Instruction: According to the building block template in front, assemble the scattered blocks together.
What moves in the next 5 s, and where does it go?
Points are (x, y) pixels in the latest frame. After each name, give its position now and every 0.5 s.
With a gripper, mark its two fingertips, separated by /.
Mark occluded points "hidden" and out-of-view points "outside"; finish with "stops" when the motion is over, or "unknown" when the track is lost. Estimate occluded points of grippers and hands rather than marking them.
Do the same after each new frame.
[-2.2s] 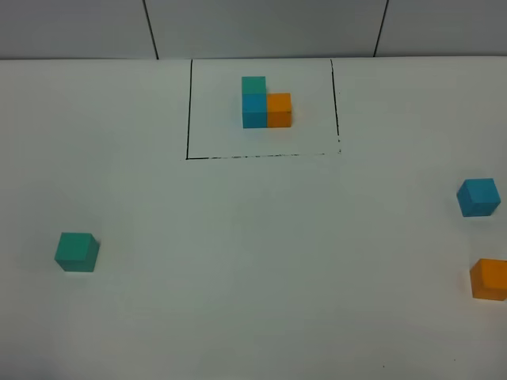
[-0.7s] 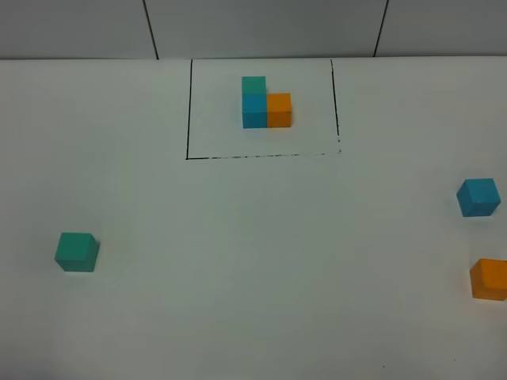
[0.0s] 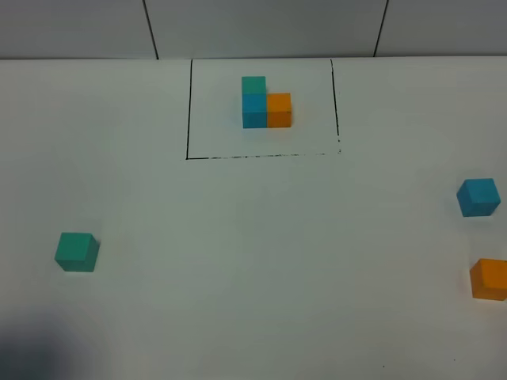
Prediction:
green block: (77, 252) (77, 252) (77, 252) (77, 252) (77, 252) (77, 252) (77, 252) (77, 248) (90, 226) (151, 193) (239, 176)
left gripper: outside (0, 237)/(13, 231) (5, 229)/(63, 226) (20, 236)/(95, 234) (23, 242)/(95, 243) (28, 239)/(98, 240) (39, 250)/(100, 251) (49, 253)/(98, 255) (70, 227)/(106, 232) (139, 189)/(164, 203) (235, 171)/(247, 196)

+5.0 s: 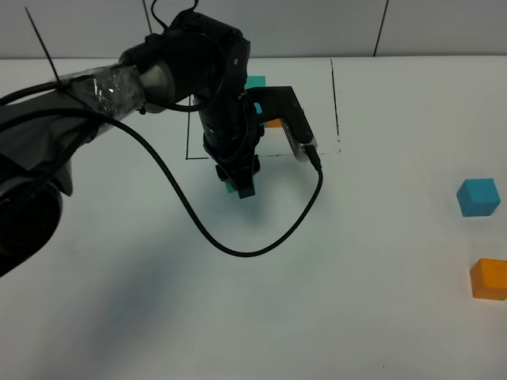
green block: (238, 175) (245, 176) (249, 173) (251, 175) (251, 178) stops
left gripper: (234, 170)/(247, 196) (243, 172)/(248, 199) (247, 171)/(249, 199) (248, 172)/(248, 201) (249, 175)/(247, 204) (251, 177)/(248, 206) (253, 169)/(254, 207) (250, 142)/(258, 184) (154, 115)/(184, 149) (16, 137)/(69, 156) outside

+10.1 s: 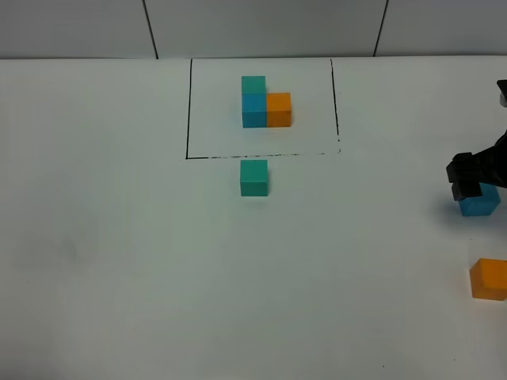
blue block: (478, 197) (478, 197) (478, 197) (478, 197) (478, 197) (476, 193) (433, 211) (338, 223) (276, 216) (248, 219) (254, 219)
right gripper: (459, 199)/(505, 195) (456, 201)/(505, 198) (455, 204)/(505, 201) (453, 207)/(505, 203) (459, 207)/(504, 205) (463, 202)/(498, 201) (417, 218)/(453, 219) (321, 230)/(357, 232) (258, 225)/(292, 224) (232, 228)/(265, 226) (237, 230)/(270, 227)

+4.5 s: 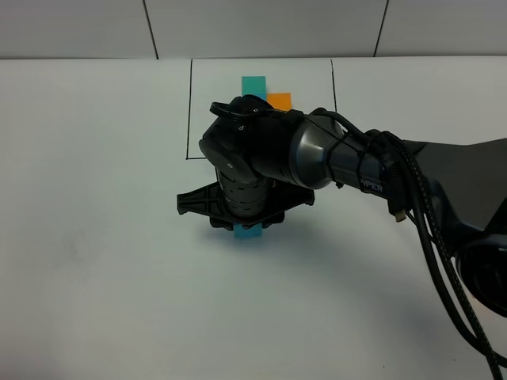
blue block: (248, 219) (254, 220) (253, 213) (252, 209) (251, 207) (252, 206) stops
right gripper: (231, 228)/(265, 226) (237, 231)/(270, 227) (236, 224)/(269, 220) (235, 220)/(268, 215) (234, 219)/(268, 215) (234, 217)/(268, 215) (235, 216)/(269, 213) (235, 216)/(270, 212) (234, 215)/(270, 213) (220, 219)/(281, 213) (225, 219)/(303, 204)

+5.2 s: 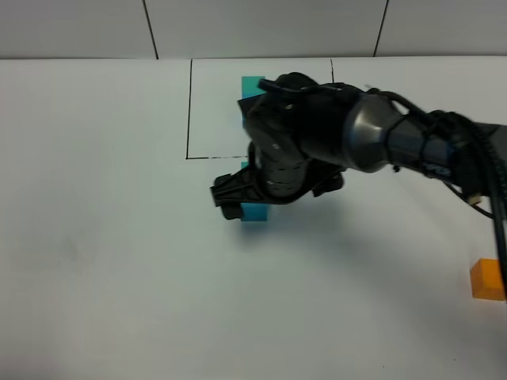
orange block: (490, 279) (490, 279) (490, 279) (490, 279) (490, 279) (489, 279) hidden (337, 200) (320, 200) (306, 202) (303, 201)
right gripper: (235, 218)/(318, 196) (388, 236)/(472, 225) (439, 272)/(497, 267) (458, 286)/(505, 283) (454, 294)/(505, 292) (466, 297)/(505, 296) (473, 285)/(495, 264) (387, 244)/(387, 215) (339, 229)/(331, 197) (324, 229)/(316, 198) (320, 228)/(312, 196)

